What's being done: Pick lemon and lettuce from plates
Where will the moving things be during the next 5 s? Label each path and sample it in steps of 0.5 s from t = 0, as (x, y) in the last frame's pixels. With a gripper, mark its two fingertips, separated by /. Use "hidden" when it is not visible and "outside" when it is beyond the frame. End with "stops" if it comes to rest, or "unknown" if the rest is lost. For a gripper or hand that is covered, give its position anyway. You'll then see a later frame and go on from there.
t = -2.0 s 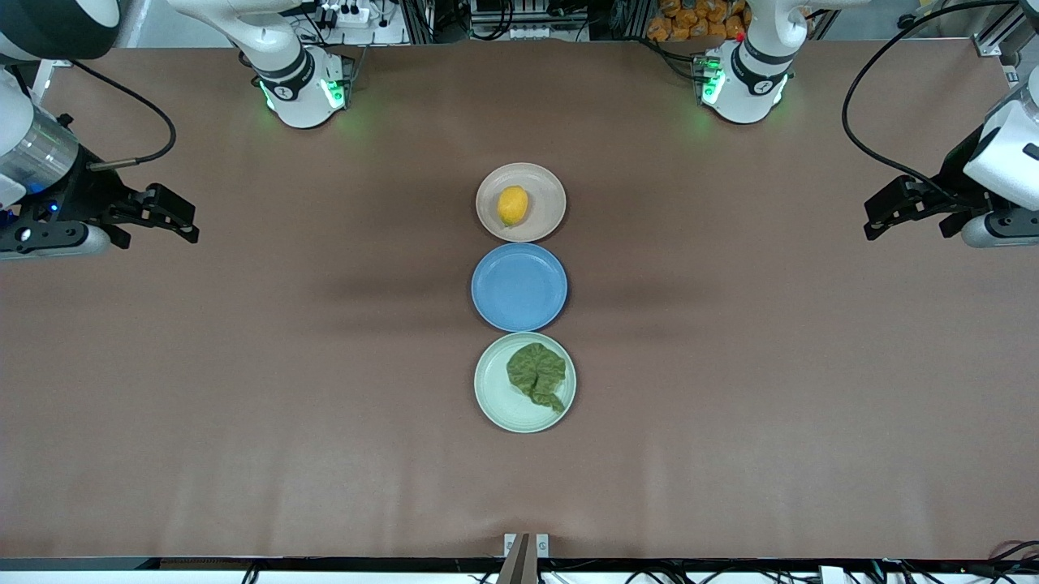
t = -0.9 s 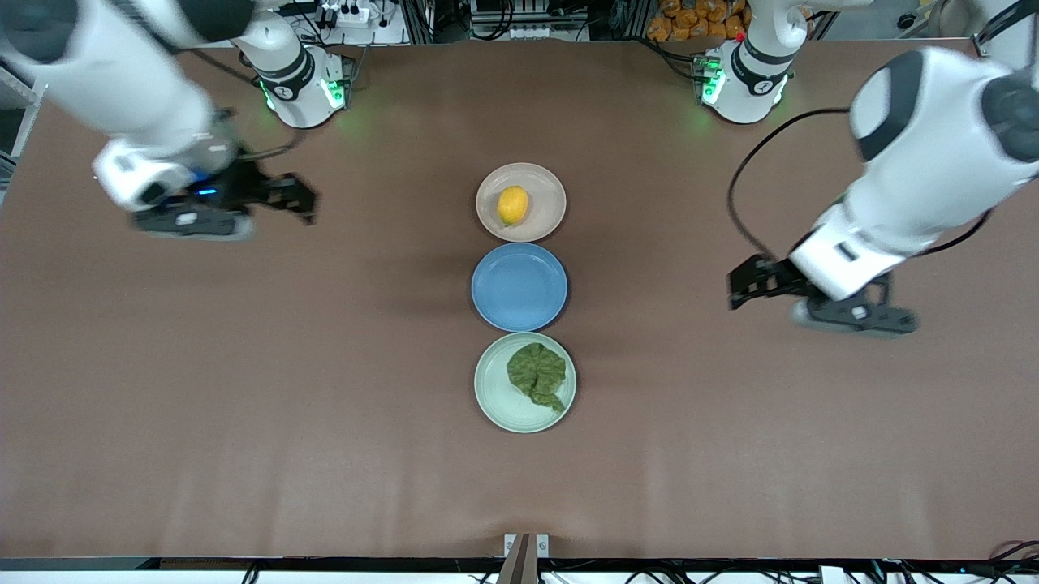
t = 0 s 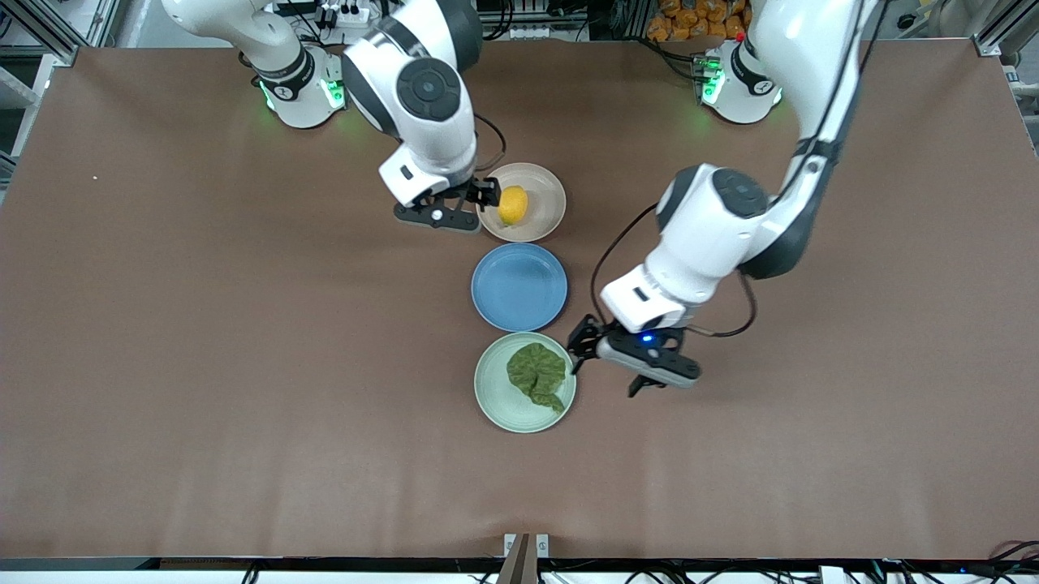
yellow lemon: (513, 206) (513, 206) (513, 206) (513, 206) hidden hidden hidden (454, 249) (376, 275) (350, 282) (333, 286)
robot's left gripper: (572, 373)/(624, 393) (527, 382)/(574, 402) (522, 387)/(565, 406) (513, 383)/(554, 402) (516, 384)/(556, 403) (515, 383)/(555, 401) (520, 386)/(555, 403) (524, 391)/(548, 403) (532, 398)/(535, 399) stops
robot's right gripper: (432, 199)/(481, 207) (471, 199)/(515, 206) (486, 204)/(526, 211) (490, 206)/(530, 213) (493, 205)/(531, 211) (502, 209)/(528, 213) (495, 209)/(521, 213) (439, 248)/(467, 252) (359, 281)/(387, 285) (322, 285)/(349, 290) (307, 290)/(334, 294)

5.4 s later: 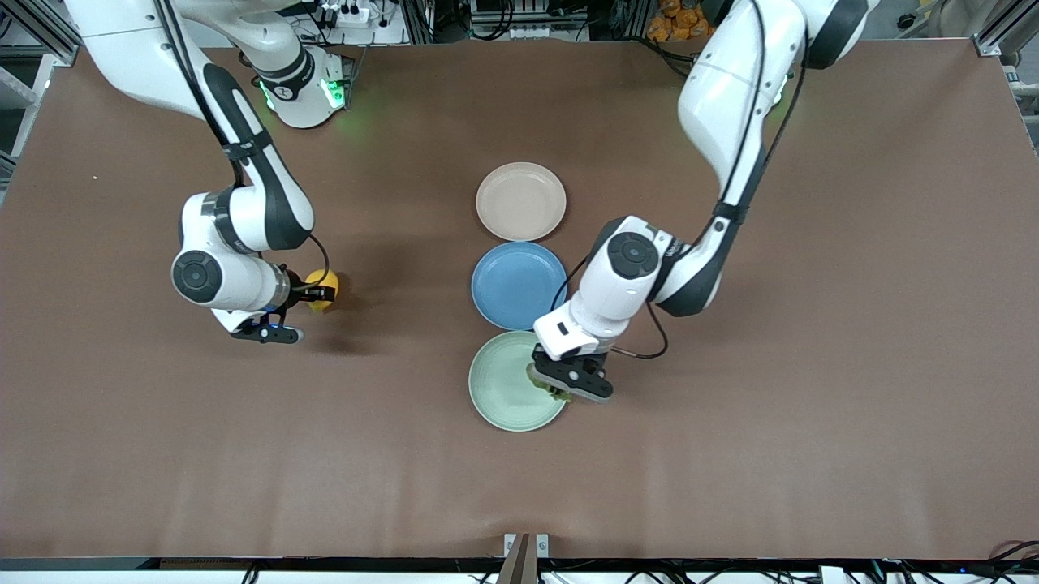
green lettuce leaf: (552, 378) (616, 359) (696, 335) (723, 323) (729, 327) (735, 332) (746, 335) stops
robot's left gripper: (551, 388)/(554, 389) (621, 379)/(624, 380) (705, 361)/(708, 361) (732, 347)/(735, 346) (740, 348)/(742, 348) (739, 352)/(742, 352) (755, 354)/(763, 353) (763, 371)/(807, 366) (830, 361)/(889, 355) (867, 308)/(934, 302) (887, 266)/(955, 259)
robot's right gripper: (295, 292)/(327, 295) (277, 292)/(320, 295) (214, 285)/(262, 286) (133, 271)/(188, 269) (74, 225)/(138, 222) (67, 214)/(135, 212) stops

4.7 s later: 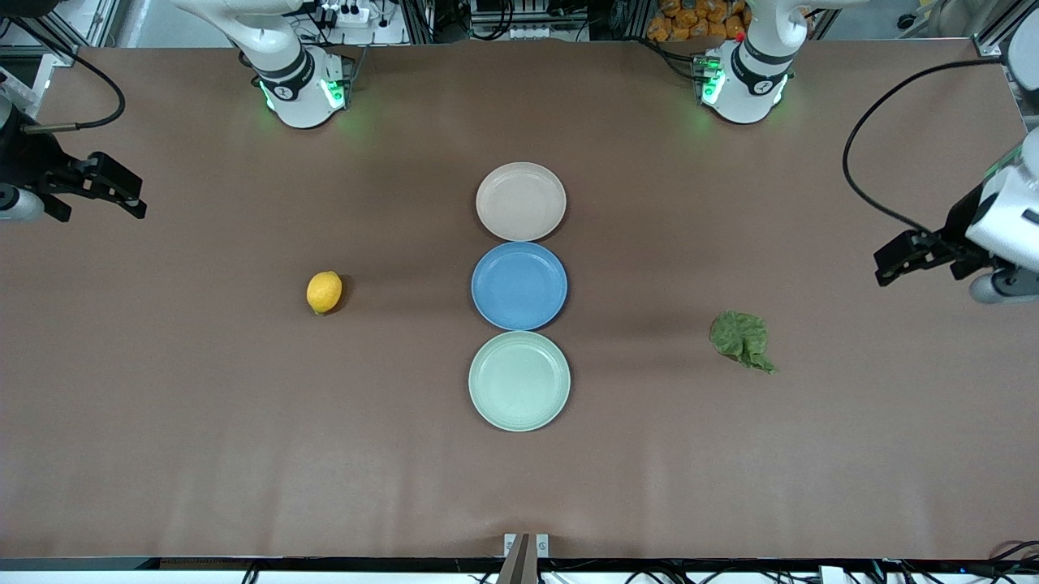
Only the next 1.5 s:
robot's left gripper: (881, 282)/(949, 275) (879, 247)/(945, 240) (871, 230)/(937, 225) (867, 224)/(934, 221)

